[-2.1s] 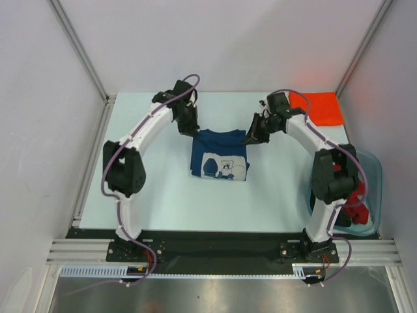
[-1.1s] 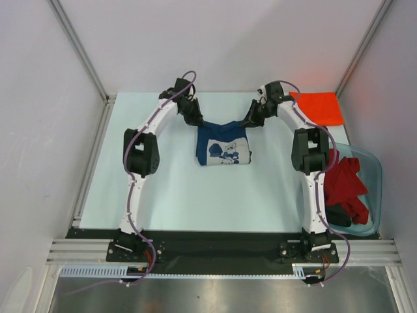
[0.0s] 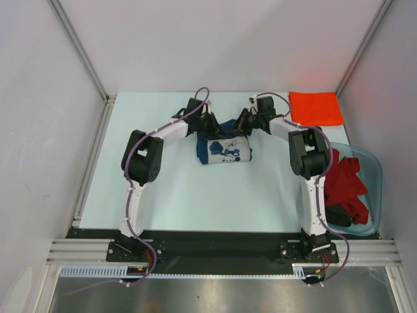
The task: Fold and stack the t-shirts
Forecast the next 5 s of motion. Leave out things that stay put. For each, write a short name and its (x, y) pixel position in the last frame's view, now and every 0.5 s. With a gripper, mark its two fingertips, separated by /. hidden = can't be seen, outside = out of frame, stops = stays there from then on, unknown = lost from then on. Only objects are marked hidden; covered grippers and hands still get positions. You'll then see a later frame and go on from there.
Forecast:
robot's left gripper: (225, 137)/(226, 136) (217, 132)/(218, 132) (212, 114)/(214, 112) (218, 143)/(218, 143) (209, 154)/(209, 154) (207, 158)/(208, 157) (197, 161)/(201, 159) (193, 122)/(203, 118) (194, 128)/(202, 125) (199, 126)/(199, 126) (198, 115)/(198, 115)
robot's right gripper: (228, 132)/(228, 132) (232, 117)/(232, 117) (247, 112)/(247, 112) (234, 122)/(234, 122) (242, 148)/(242, 148) (226, 148)/(226, 148) (247, 149)/(250, 151) (243, 118)/(251, 122) (243, 122)/(248, 124) (241, 122)/(241, 122) (240, 114)/(240, 114)

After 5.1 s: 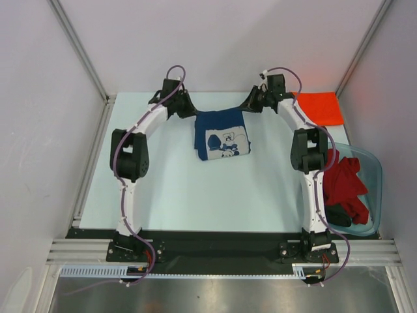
robot's left gripper: (198, 113)/(198, 113) (188, 120)/(192, 118) (186, 115)/(191, 112) (207, 139)/(207, 139) (202, 143)/(202, 143) (221, 140)/(233, 145) (236, 145)/(243, 154) (238, 147)/(238, 147) (229, 140)/(229, 140) (229, 142)/(229, 142) (228, 147)/(228, 147)
robot's right gripper: (240, 109)/(240, 109) (232, 110)/(234, 111) (244, 97)/(250, 101) (234, 135)/(234, 136) (243, 139)/(243, 139) (259, 128)/(265, 134) (288, 135)/(297, 142) (279, 135)/(293, 147) (253, 129)/(264, 143) (234, 131)/(244, 145) (227, 135)/(234, 144)

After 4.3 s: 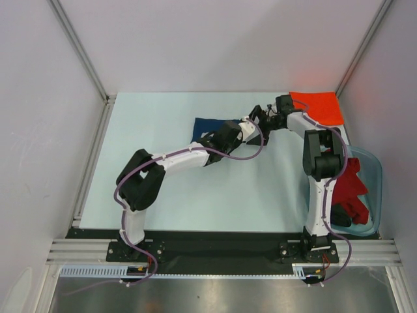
blue t-shirt with white cartoon print: (218, 136) (225, 133) (232, 131) (249, 127) (281, 115) (292, 109) (297, 108) (301, 106) (305, 104) (309, 104) (313, 105)
robot's left gripper: (228, 141)/(228, 141) (228, 145)/(228, 145) (224, 144)/(230, 150) (198, 144)/(211, 149) (195, 170)/(207, 174) (197, 174)/(208, 177) stops
robot's right gripper: (238, 128)/(247, 142) (231, 133)/(240, 145) (229, 142)/(229, 142) (263, 125)/(263, 125) (293, 106)/(293, 106) (302, 99)/(302, 99) (309, 96)/(309, 96) (310, 95)/(310, 95) (311, 90)/(311, 90) (320, 89)/(320, 89) (317, 98)/(317, 98)

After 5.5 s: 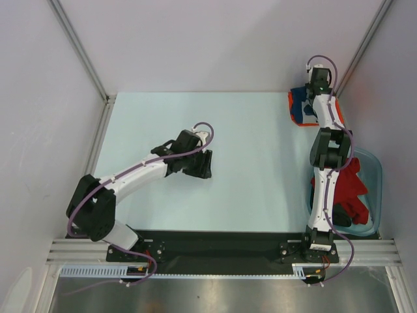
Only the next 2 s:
robot's left gripper: (199, 172)/(210, 175) (200, 172)/(211, 174) (198, 168)/(209, 170) (191, 167)/(203, 168) (193, 166)/(206, 167)
robot's right gripper: (320, 100)/(320, 100) (320, 101)/(333, 99) (319, 84)/(340, 83) (302, 97)/(302, 97) (263, 130)/(263, 130)

